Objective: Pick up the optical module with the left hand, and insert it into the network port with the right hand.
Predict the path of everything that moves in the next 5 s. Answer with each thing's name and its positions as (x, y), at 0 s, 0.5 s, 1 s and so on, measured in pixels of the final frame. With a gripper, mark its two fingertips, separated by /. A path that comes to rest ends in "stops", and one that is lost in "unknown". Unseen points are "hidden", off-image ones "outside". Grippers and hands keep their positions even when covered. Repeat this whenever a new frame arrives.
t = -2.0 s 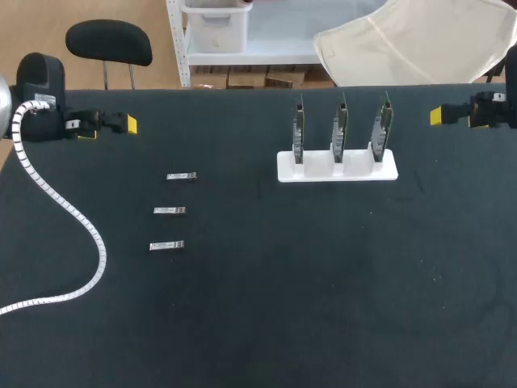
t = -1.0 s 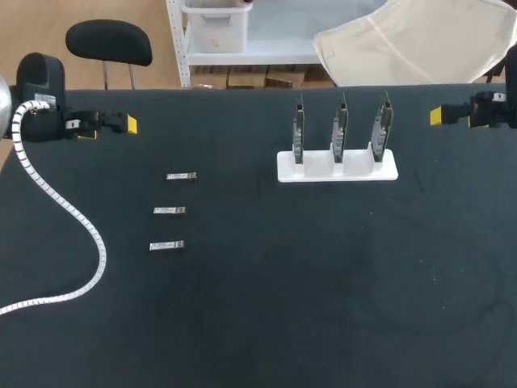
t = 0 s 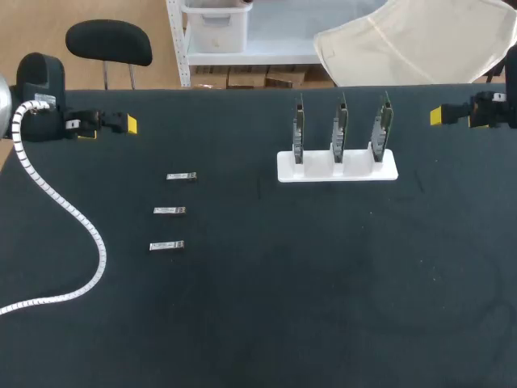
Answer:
robot's left gripper: (95, 133)/(132, 128) (100, 133)/(134, 143) (107, 124)/(136, 135) (110, 121)/(137, 139) (136, 124)/(146, 157) (153, 133)/(153, 167) (160, 141)/(160, 176) (167, 151)/(166, 187) (173, 155)/(171, 190) (170, 159)/(169, 193) (171, 159)/(170, 192)

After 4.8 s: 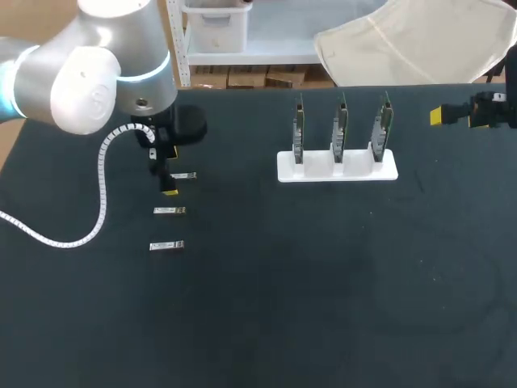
silver optical module: (182, 176) (182, 176) (182, 176) (183, 175) (188, 162) (199, 106) (195, 56) (194, 58) (252, 31) (273, 38) (282, 54)
robot's left gripper: (171, 158)/(171, 192) (170, 162)/(169, 195) (171, 163)/(170, 195) (172, 169)/(172, 188) (177, 169)/(177, 173) (188, 115)/(190, 118) (184, 66)/(186, 68) (184, 69)/(186, 72) (244, 42)/(246, 45) (268, 48)/(269, 51) (279, 59)/(279, 63)

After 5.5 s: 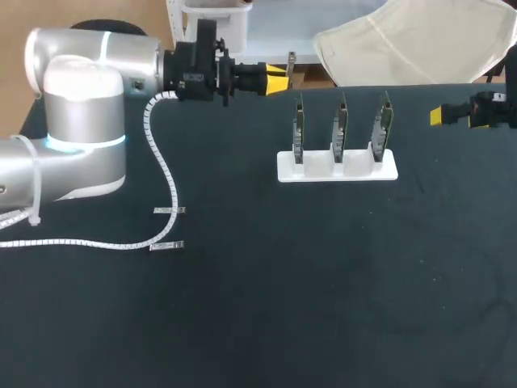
silver optical module: (290, 70) (294, 72) (298, 74) (301, 76) (301, 81) stops
robot's left gripper: (286, 78)/(286, 81) (288, 81)/(289, 84) (295, 82)/(295, 86) (297, 85)/(298, 88) (296, 90)/(297, 93) stops
robot's right gripper: (434, 120)/(470, 123) (434, 120)/(470, 123) (434, 120)/(470, 123) (434, 120)/(470, 123) (434, 120)/(470, 123) (434, 120)/(470, 123) (434, 120)/(470, 123) (434, 120)/(470, 123) (431, 107)/(467, 105) (408, 92)/(439, 80) (403, 89)/(430, 80)

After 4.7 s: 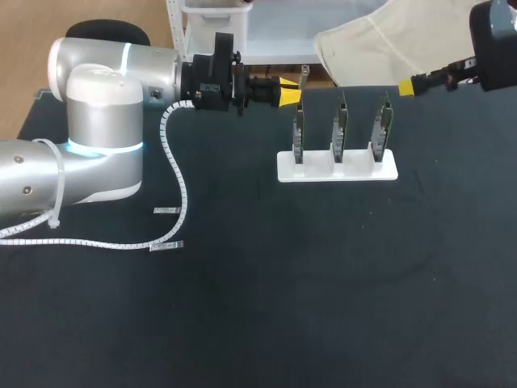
robot's right gripper: (403, 89)/(432, 79) (404, 89)/(429, 80) (369, 81)/(385, 56) (349, 85)/(349, 56) (328, 82)/(322, 57) (319, 83)/(311, 60) (310, 86)/(303, 62) (305, 86)/(299, 61) (303, 80)/(300, 66) (302, 74)/(302, 70) (303, 72)/(302, 68)

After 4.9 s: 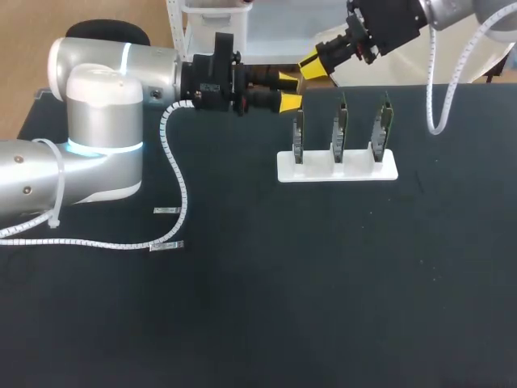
robot's left gripper: (298, 87)/(299, 99) (296, 80)/(300, 107) (286, 82)/(290, 111) (285, 95)/(288, 126) (280, 100)/(284, 128) stops
robot's right gripper: (303, 72)/(302, 68) (308, 72)/(307, 68) (311, 73)/(310, 69) (311, 73)/(310, 69) (311, 72)/(310, 68) (312, 71)/(311, 67) (310, 76)/(308, 71) (305, 82)/(303, 77) (299, 82)/(298, 77) (297, 83)/(296, 78) (301, 85)/(299, 80)

